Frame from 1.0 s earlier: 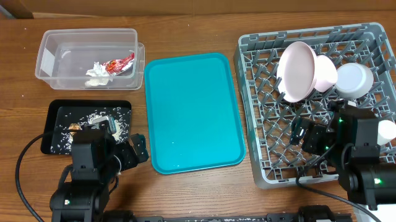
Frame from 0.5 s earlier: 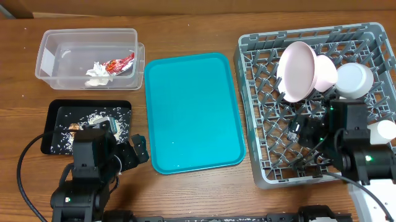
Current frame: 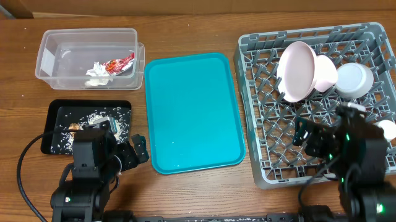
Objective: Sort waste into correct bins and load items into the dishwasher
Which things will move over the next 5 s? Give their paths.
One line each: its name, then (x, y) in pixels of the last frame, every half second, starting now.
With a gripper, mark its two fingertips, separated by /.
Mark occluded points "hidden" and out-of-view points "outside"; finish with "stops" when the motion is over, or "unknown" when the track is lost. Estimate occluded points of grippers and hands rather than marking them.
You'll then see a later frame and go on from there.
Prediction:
robot's left gripper: (112, 150)/(143, 139) (112, 150)/(143, 139) (112, 150)/(143, 139) (112, 150)/(143, 139) (112, 150)/(143, 139) (113, 150)/(143, 139) (112, 150)/(143, 139) (111, 145)/(141, 136) (117, 135)/(145, 131) (112, 130)/(145, 131) (112, 130)/(145, 131)
robot's right gripper: (297, 120)/(331, 127) (289, 131)/(322, 130) (287, 127)/(322, 123) (285, 122)/(320, 117) (281, 127)/(314, 122) stops

